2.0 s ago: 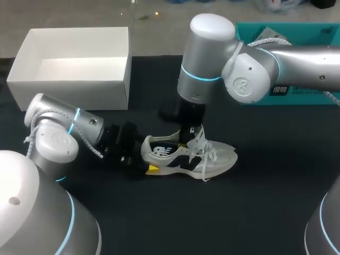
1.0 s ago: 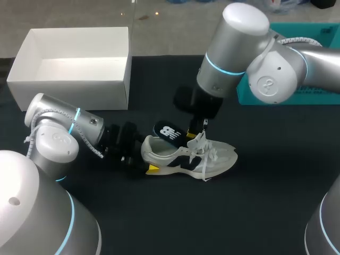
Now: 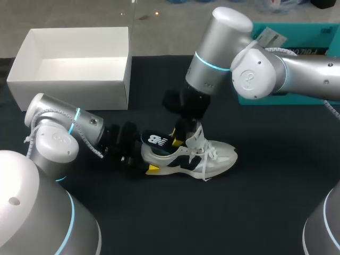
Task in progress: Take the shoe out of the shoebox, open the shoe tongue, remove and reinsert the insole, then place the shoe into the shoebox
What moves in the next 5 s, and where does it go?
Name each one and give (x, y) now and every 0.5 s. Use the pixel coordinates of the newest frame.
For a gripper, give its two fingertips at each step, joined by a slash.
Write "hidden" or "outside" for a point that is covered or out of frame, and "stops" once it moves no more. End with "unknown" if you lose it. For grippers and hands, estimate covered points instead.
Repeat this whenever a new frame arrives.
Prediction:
black and blue insole: (183, 150) (181, 148) (177, 147) (177, 147) (177, 147) (177, 147) (175, 144) (169, 136) (166, 126) (161, 113) (164, 86)
robot's right gripper: (176, 146)/(175, 139) (172, 142)/(172, 142) (171, 141)/(171, 138) (175, 137)/(173, 128) (174, 137)/(172, 128) (166, 143)/(164, 135) (165, 140)/(164, 139) (157, 123)/(156, 123) (157, 110)/(157, 110) (157, 110)/(156, 109) (153, 66)/(153, 65)

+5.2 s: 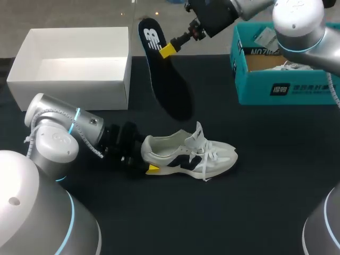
black and blue insole: (167, 72) (194, 58) (206, 66) (218, 73) (230, 81) (227, 98) (226, 108) stops
robot's right gripper: (162, 54)/(162, 54) (191, 39)/(191, 39) (207, 41)/(207, 41) (212, 46)/(212, 46) (228, 60)/(228, 60) (226, 75)/(226, 75) (228, 87)/(228, 87) (229, 94)/(229, 94) (227, 91)/(227, 91) stops

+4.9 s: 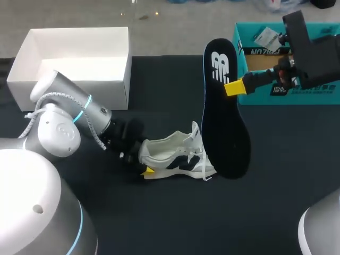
robot's left gripper: (155, 153)/(153, 173) (157, 147)/(155, 168) (157, 144)/(155, 165) (156, 140)/(155, 162) (153, 135)/(153, 158) (150, 136)/(150, 158) (150, 135)/(150, 158) (150, 129)/(149, 152) (150, 125)/(150, 148) (158, 122)/(157, 145) (172, 122)/(171, 142)

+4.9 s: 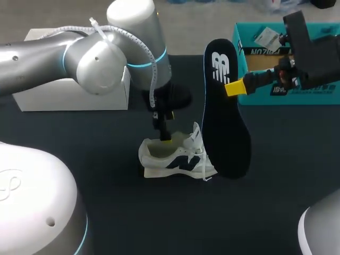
white sneaker: (186, 157) (186, 157) (186, 157) (186, 157) (186, 157) (178, 154) (172, 151) (170, 149) (172, 147) (176, 146) (181, 151)
robot's left gripper: (170, 120)/(169, 142) (178, 127)/(178, 140) (180, 133)/(180, 144) (181, 143)/(182, 145) (181, 144)/(181, 145) (173, 140)/(173, 141) (170, 139)/(168, 139) (170, 134)/(168, 134) (175, 132)/(174, 132) (180, 135)/(179, 135) (188, 142)/(187, 141)

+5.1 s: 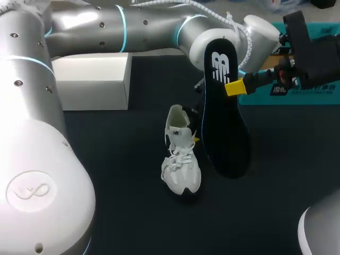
black and blue insole: (226, 111) (226, 111) (226, 111) (226, 111) (226, 111) (226, 111) (246, 91) (258, 79) (253, 74) (241, 63) (226, 55)
robot's left gripper: (189, 142)/(188, 142) (194, 145)/(190, 143) (215, 125)/(193, 120) (221, 97)/(192, 96) (221, 80)/(191, 84) (220, 81)/(190, 85) (232, 61)/(202, 73) (226, 52)/(201, 69) (230, 41)/(211, 63) (213, 34)/(202, 60) (216, 35)/(210, 59)
robot's right gripper: (227, 91)/(227, 91) (227, 91)/(227, 91) (227, 91)/(227, 91) (227, 91)/(227, 91) (227, 91)/(227, 91) (227, 90)/(227, 90) (256, 63)/(257, 64) (266, 52)/(266, 52) (261, 48)/(261, 49) (253, 40)/(253, 41) (229, 34)/(229, 35)

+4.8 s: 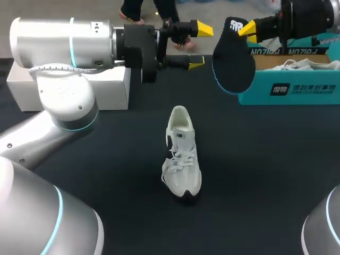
black and blue insole: (234, 57) (222, 54) (220, 51) (214, 48) (210, 45) (205, 43) (202, 38) (202, 41) (207, 53) (209, 52) (210, 55)
robot's left gripper: (212, 34)/(204, 59) (220, 41)/(217, 55) (218, 50)/(218, 51) (207, 45)/(207, 47) (203, 41)/(203, 43) (202, 41)/(202, 43) (199, 36)/(199, 39) (195, 36)/(195, 39) (204, 52)/(203, 54) (204, 48)/(203, 48) (205, 53)/(204, 53)
robot's right gripper: (237, 35)/(238, 36) (226, 31)/(226, 32) (229, 22)/(229, 30) (257, 21)/(253, 52) (266, 35)/(267, 59) stops

